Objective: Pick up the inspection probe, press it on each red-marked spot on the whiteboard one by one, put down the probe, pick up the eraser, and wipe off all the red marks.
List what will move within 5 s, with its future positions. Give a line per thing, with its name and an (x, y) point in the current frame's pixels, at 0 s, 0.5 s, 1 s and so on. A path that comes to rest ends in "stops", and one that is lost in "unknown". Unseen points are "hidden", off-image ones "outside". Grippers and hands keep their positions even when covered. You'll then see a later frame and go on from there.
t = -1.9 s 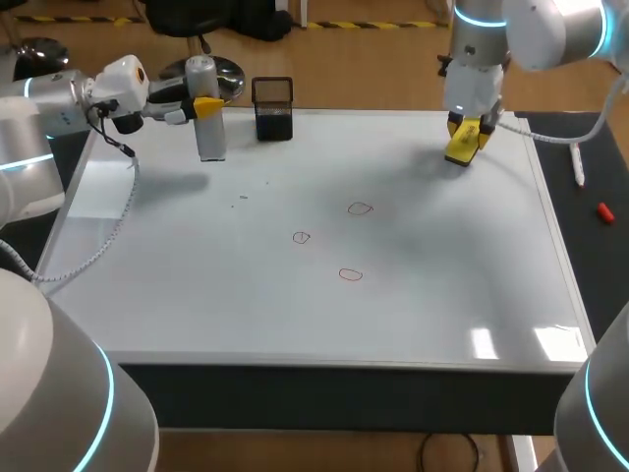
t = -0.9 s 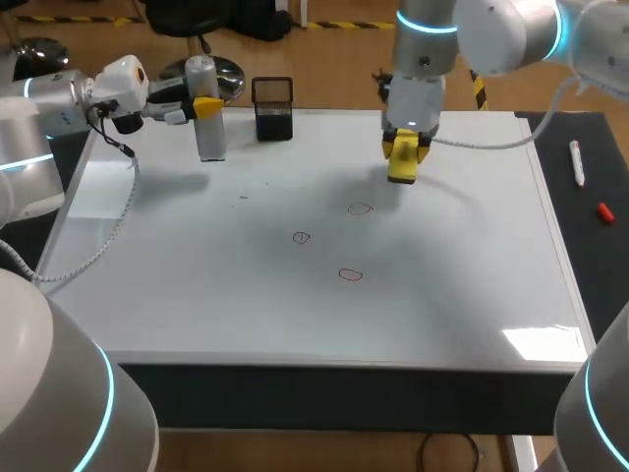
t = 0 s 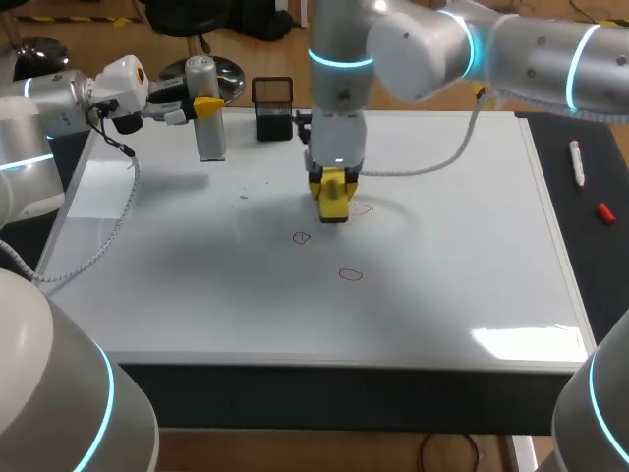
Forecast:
yellow whiteboard eraser: (334, 195) (313, 212) (295, 224) (288, 232) (296, 233) (315, 233) (319, 220) (318, 205) (348, 177) (401, 144) (438, 129)
robot's right gripper: (334, 194) (310, 211) (292, 222) (287, 232) (295, 233) (318, 232) (323, 223) (317, 197) (345, 175) (403, 141) (444, 124)

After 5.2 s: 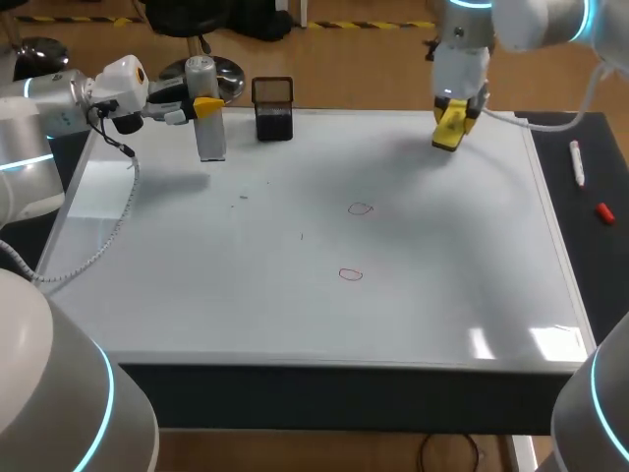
yellow whiteboard eraser: (451, 125) (464, 123) stops
gray inspection probe: (206, 109) (206, 109) (206, 109) (206, 109) (242, 120) (302, 138) (344, 151) (356, 156) (367, 161) stops
robot's left gripper: (216, 89) (216, 89) (216, 89) (216, 89) (248, 100) (314, 116) (370, 131) (381, 140) (381, 145) stops
robot's right gripper: (456, 124) (468, 123) stops

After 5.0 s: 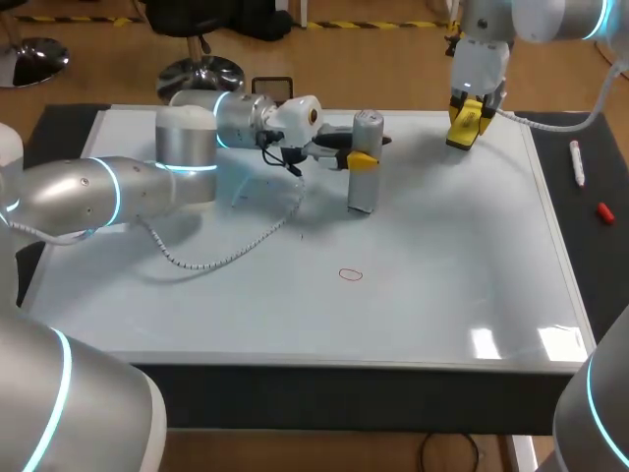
yellow whiteboard eraser: (466, 124) (466, 124) (466, 124) (466, 124) (466, 124) (466, 124) (460, 128) (430, 149) (399, 170) (369, 188) (356, 196)
gray inspection probe: (366, 162) (345, 140) (302, 121) (249, 113) (226, 114) (221, 116) stops
robot's left gripper: (379, 148) (366, 126) (312, 104) (250, 96) (226, 96) stops
robot's right gripper: (470, 124) (470, 124) (470, 124) (470, 124) (470, 124) (470, 124) (467, 125) (435, 137) (404, 164) (369, 186) (354, 200)

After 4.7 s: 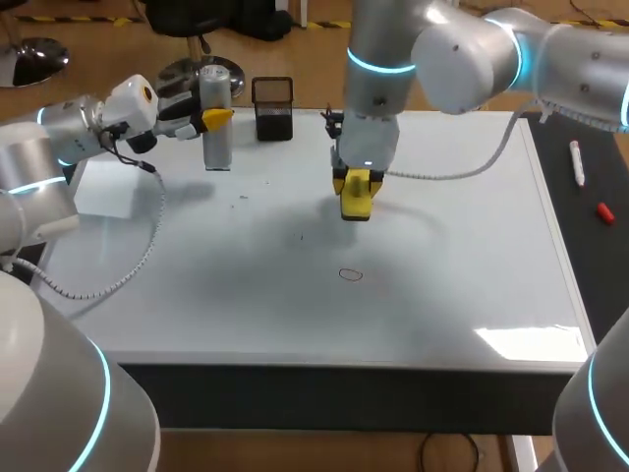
yellow whiteboard eraser: (357, 193) (355, 199) (349, 201) (358, 203) (375, 205) (393, 203) (363, 197) (358, 201) (360, 204) (386, 197) (402, 177)
robot's right gripper: (357, 191) (354, 198) (348, 202) (350, 203) (375, 205) (394, 202) (363, 195) (344, 201) (360, 205) (386, 199) (403, 176)

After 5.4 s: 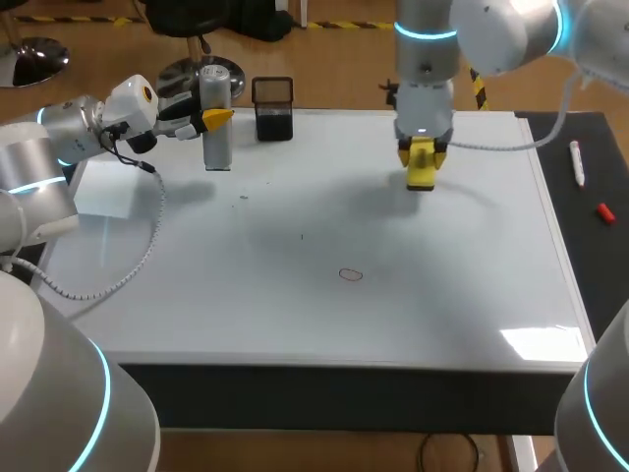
yellow whiteboard eraser: (422, 163) (447, 142) (472, 121) (477, 117) stops
gray inspection probe: (216, 118) (216, 118) (216, 118) (216, 118) (216, 118) (227, 128) (258, 158) (300, 188) (343, 212) (359, 222) (363, 228)
robot's left gripper: (224, 99) (224, 99) (224, 99) (224, 99) (224, 99) (230, 106) (263, 139) (325, 173) (362, 201) (372, 210) (380, 215)
robot's right gripper: (423, 163) (460, 129) (479, 117) stops

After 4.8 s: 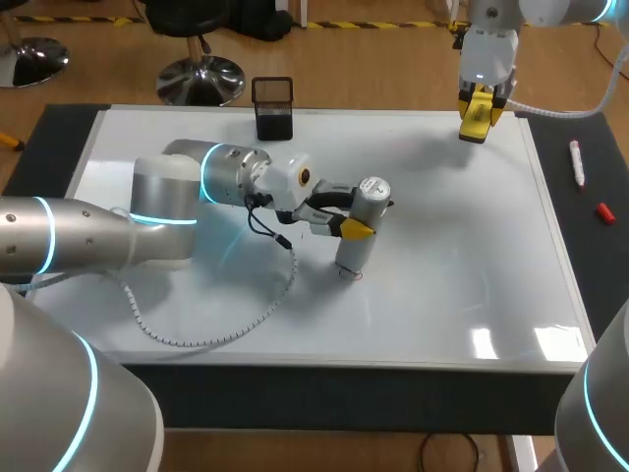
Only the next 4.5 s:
gray inspection probe: (363, 226) (365, 230) (366, 234) (365, 236) (364, 234) (362, 232) (352, 218) (308, 183) (259, 152) (219, 131)
robot's left gripper: (378, 213) (381, 219) (384, 225) (382, 224) (382, 225) (382, 224) (368, 205) (324, 166) (267, 130) (223, 111)

